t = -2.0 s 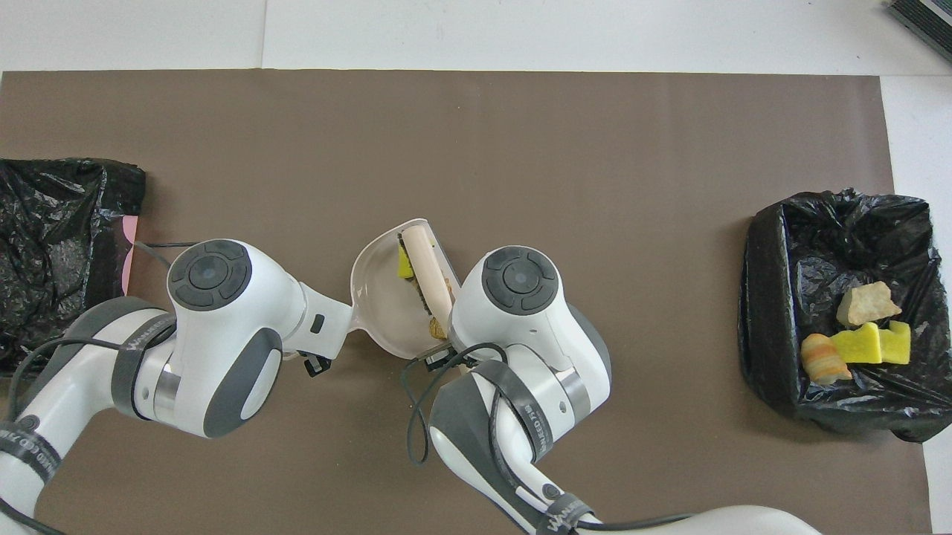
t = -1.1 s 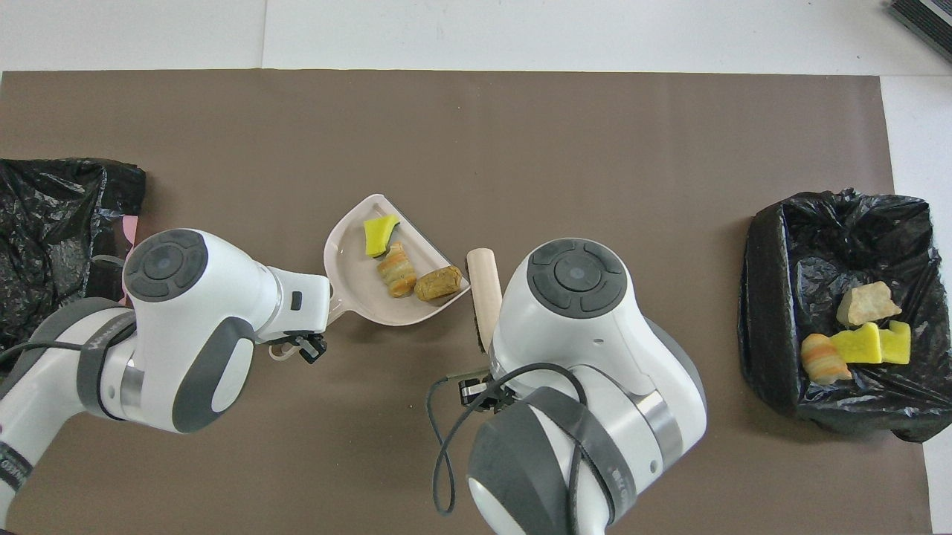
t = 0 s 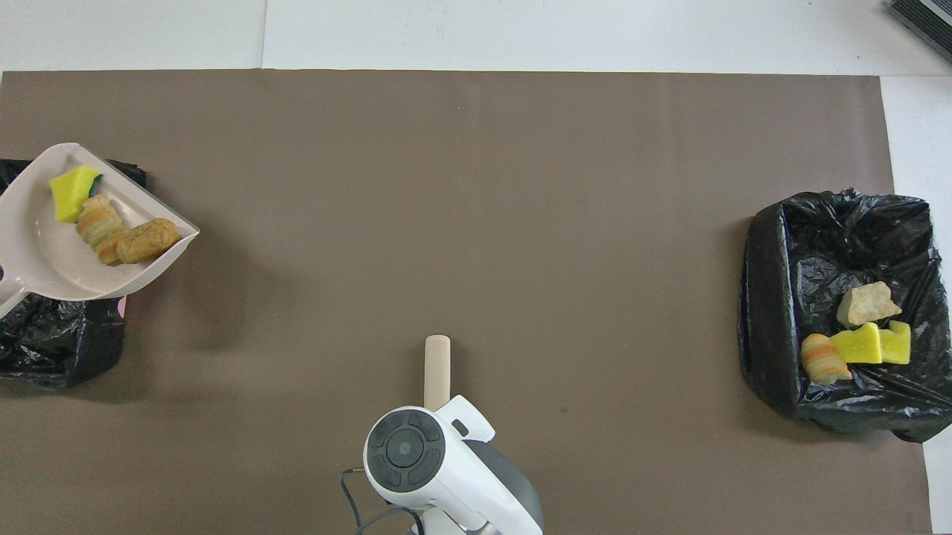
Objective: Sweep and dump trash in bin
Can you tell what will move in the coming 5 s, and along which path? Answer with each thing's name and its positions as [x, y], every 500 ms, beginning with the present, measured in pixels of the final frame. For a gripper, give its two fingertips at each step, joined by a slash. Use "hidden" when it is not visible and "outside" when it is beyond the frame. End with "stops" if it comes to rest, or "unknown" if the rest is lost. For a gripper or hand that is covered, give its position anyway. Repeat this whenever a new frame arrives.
beige dustpan: [74, 235] [17, 244] [0, 260] [0, 275] hidden [27, 221] [115, 212] [286, 215] [421, 217] [475, 215] [481, 213]
beige hand brush: [436, 429] [452, 431] stops
yellow sponge piece: [73, 192] [8, 193] hidden [9, 240] [4, 234] hidden [3, 233] stops
striped croissant piece: [101, 229] [22, 240] hidden [15, 278] [16, 277] hidden [16, 276] stops
brown nugget: [146, 241] [68, 265] [8, 285] [37, 315] [36, 316] [36, 317] [36, 317] hidden hidden [36, 317] [36, 317]
robot's left gripper: outside outside outside outside outside outside outside [243, 310]/[222, 299] [410, 300]/[389, 296] [473, 299]/[454, 297] [478, 294]/[459, 292]
robot's right gripper: [445, 478]/[429, 478] [465, 476]/[433, 476] [500, 457]/[438, 453] [545, 418]/[477, 412] [624, 339]/[553, 333] [778, 298]/[701, 300] [899, 266]/[815, 273] outside/[884, 270] outside/[888, 265] outside/[885, 249] outside/[870, 248]

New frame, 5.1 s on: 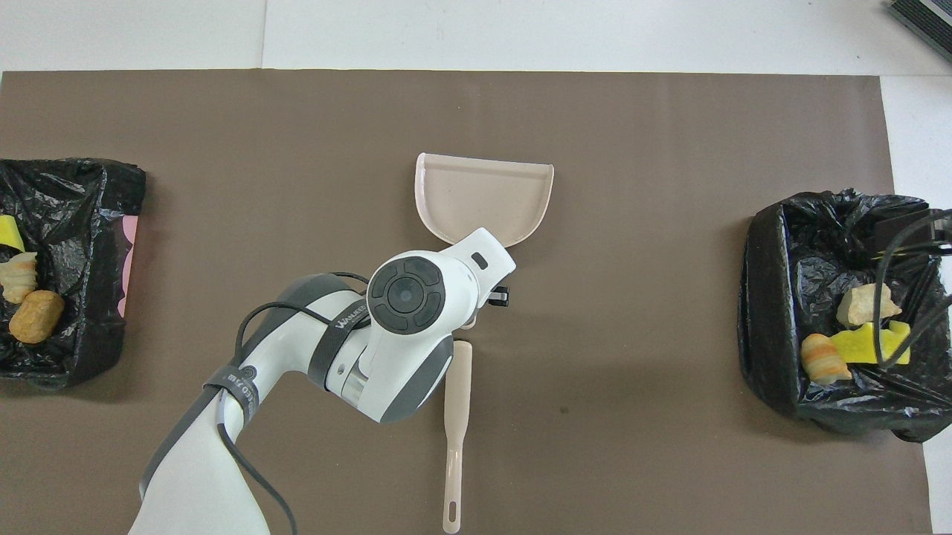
robot's left gripper: [480, 291]/[461, 290] [481, 290]/[462, 290] [492, 282]/[437, 283] [410, 258]/[349, 264] [291, 272]/[224, 270] [202, 291]/[134, 286] [139, 291]/[69, 289] [82, 278]/outside [44, 271]/outside [49, 295]/outside [55, 302]/outside
robot's right gripper: outside/[874, 248] outside/[873, 249] outside/[873, 249] [931, 257]/[850, 252] [935, 260]/[854, 252] [936, 260]/[856, 252] [947, 262]/[866, 252] stops

